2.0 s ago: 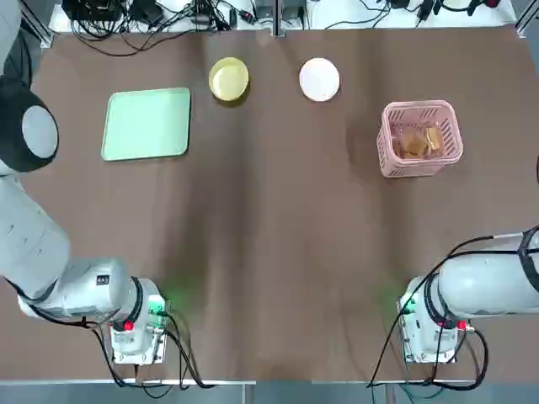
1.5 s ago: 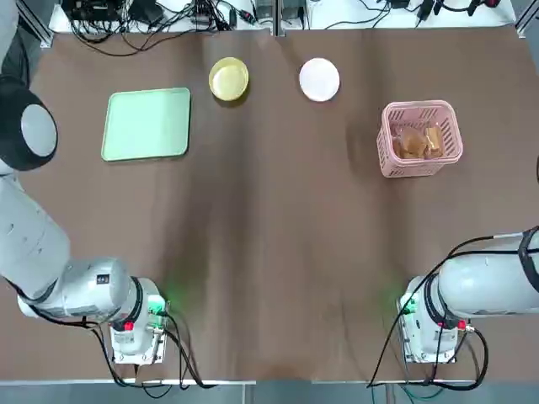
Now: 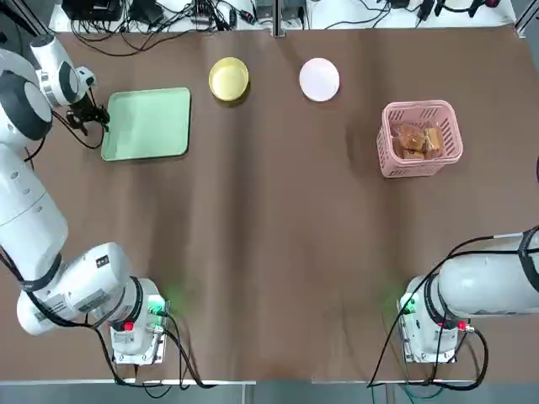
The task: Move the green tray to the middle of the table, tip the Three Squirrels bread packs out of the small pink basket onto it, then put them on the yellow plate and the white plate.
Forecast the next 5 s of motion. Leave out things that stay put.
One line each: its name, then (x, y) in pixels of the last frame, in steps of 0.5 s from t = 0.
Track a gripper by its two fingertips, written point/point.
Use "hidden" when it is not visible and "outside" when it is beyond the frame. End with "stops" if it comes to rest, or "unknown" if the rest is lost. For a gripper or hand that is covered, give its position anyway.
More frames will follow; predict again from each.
green tray: (147, 124) (141, 125) (145, 123) (179, 127) (231, 141) (284, 155) stops
left gripper: (109, 123)/(104, 130) (106, 127)/(102, 131) (110, 129)/(106, 133) (142, 131)/(138, 135) (195, 136)/(190, 141) (248, 141)/(243, 146) (243, 131)/(227, 139) (190, 64)/(168, 73) outside outside outside
right gripper: outside outside outside outside outside outside (416, 45)/(446, 45) (397, 88)/(423, 86) (385, 114)/(410, 111) (376, 136)/(399, 132) (374, 142)/(395, 138)

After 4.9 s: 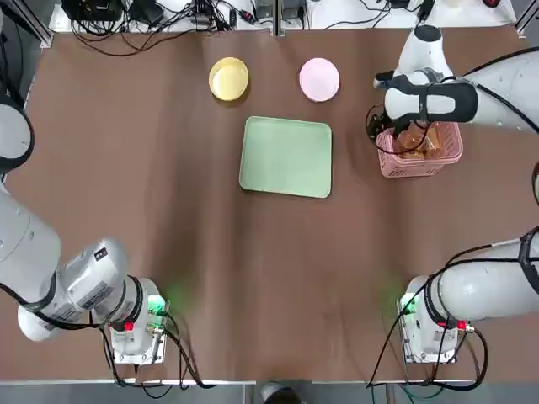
pink basket: (419, 139) (419, 139) (419, 138) (419, 137) (419, 113) (388, 95) (342, 84) (305, 106) (286, 116) (275, 121) (265, 126)
wrapped bread pack: (411, 138) (411, 138) (411, 137) (410, 137) (412, 111) (384, 94) (344, 88) (308, 109) (291, 120) hidden hidden
wrapped bread pack: (433, 140) (433, 140) (432, 139) (431, 139) (432, 115) (401, 102) (356, 98) (319, 120) (297, 130) hidden hidden
right gripper: (373, 141)/(396, 137) (376, 143)/(394, 140) (379, 142)/(391, 139) (382, 141)/(389, 139) (384, 110)/(390, 108) (358, 86)/(364, 85) (321, 72)/(327, 72) (286, 91)/(291, 92) (271, 98)/(275, 99) (268, 101)/(271, 104) (264, 104)/(267, 107)

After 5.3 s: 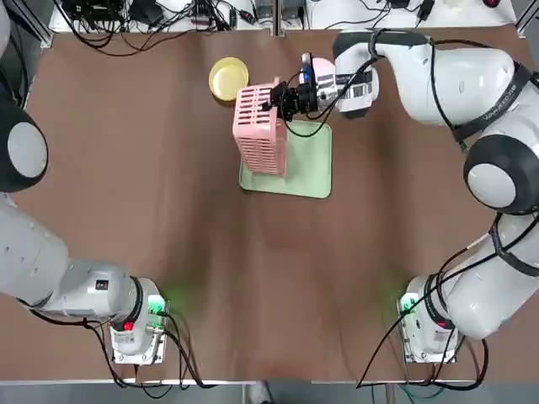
pink basket: (260, 128) (259, 129) (256, 130) (251, 130) (249, 131) (250, 131) (254, 128) (262, 125) (269, 122) (273, 121) (276, 121)
wrapped bread pack: hidden hidden hidden hidden (290, 164) (306, 186) (308, 183) stops
wrapped bread pack: hidden hidden hidden hidden hidden (287, 141) (288, 141) (292, 141) (295, 141) (300, 140) (306, 139)
wrapped bread pack: hidden hidden hidden hidden hidden (273, 156) (275, 156) (278, 157) (280, 157) (285, 157) (289, 157)
right gripper: (262, 106)/(264, 109) (261, 106)/(264, 109) (259, 108)/(261, 111) (257, 107)/(260, 111) (256, 108)/(259, 111) (257, 108)/(260, 112) (262, 106)/(265, 109) (272, 102)/(274, 106) (281, 99)/(283, 104) (285, 100)/(287, 104) (289, 100)/(291, 105)

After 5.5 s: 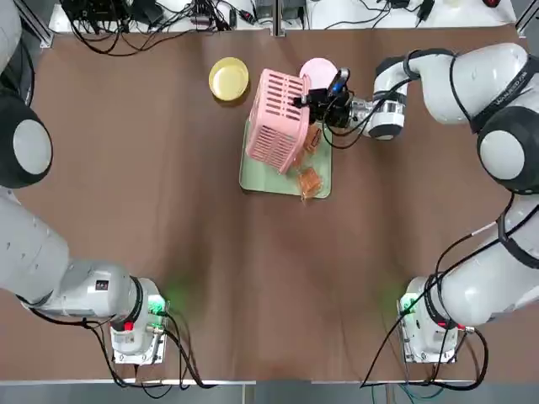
pink basket: (279, 120) (271, 113) (264, 104) (262, 89) (282, 69) (322, 73) (372, 92) (424, 114) (427, 122) (430, 130) (433, 137)
left gripper: outside outside outside (138, 38)/(113, 42) (156, 52)/(131, 53) (191, 84)/(167, 83) (223, 102)/(200, 99) (254, 117)/(232, 110) (262, 126)/(241, 120) (269, 135)/(249, 129) (273, 141)/(254, 136)
right gripper: (293, 101)/(295, 105) (288, 96)/(290, 101) (283, 89)/(284, 94) (280, 71)/(281, 75) (293, 43)/(296, 47) (330, 45)/(334, 48) (368, 69)/(372, 71) (405, 98)/(410, 98) (404, 110)/(410, 109) (402, 122)/(410, 120) (404, 123)/(414, 120)

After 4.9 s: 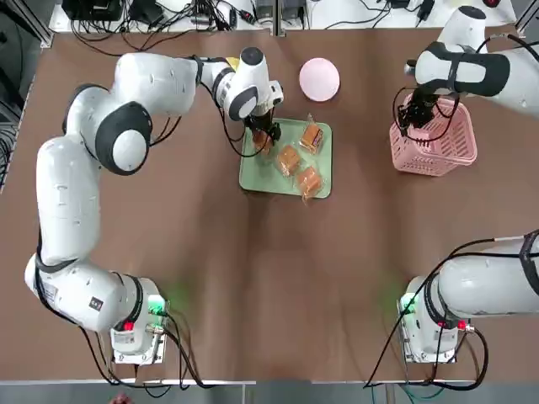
wrapped bread pack: (263, 140) (257, 132) (252, 125) (253, 124) (256, 124) (256, 126) stops
left gripper: (275, 142)/(255, 137) (268, 135)/(250, 130) (262, 128)/(245, 123) (265, 122)/(246, 120) (272, 120)/(250, 120) (283, 132)/(259, 131) (294, 144)/(269, 143) (302, 155)/(277, 153) (301, 157)/(278, 159) (299, 155)/(279, 160) (296, 151)/(277, 157)
right gripper: (401, 131)/(409, 129) (415, 87)/(432, 87) (428, 43)/(455, 46) (441, 27)/(472, 29) (450, 20)/(485, 19) stops

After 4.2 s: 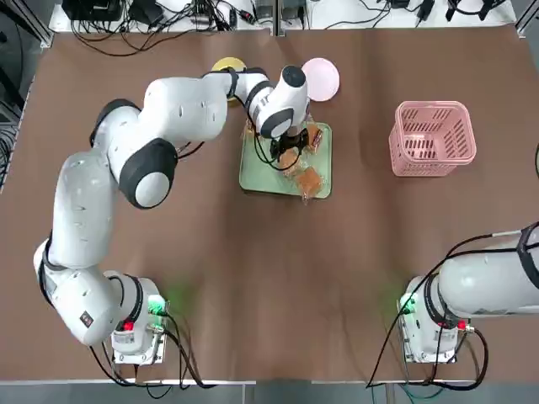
wrapped bread pack: (290, 161) (289, 159) (285, 154) (282, 150) (273, 151) (268, 162) (261, 170) (253, 177) (251, 174) stops
left gripper: (300, 157)/(279, 161) (298, 153)/(279, 160) (294, 150)/(275, 156) (290, 147)/(272, 151) (282, 149)/(262, 149) (279, 162)/(258, 159) (272, 170)/(251, 166) (264, 176)/(243, 172) (264, 171)/(240, 169) (264, 138)/(239, 137) (278, 129)/(251, 127)

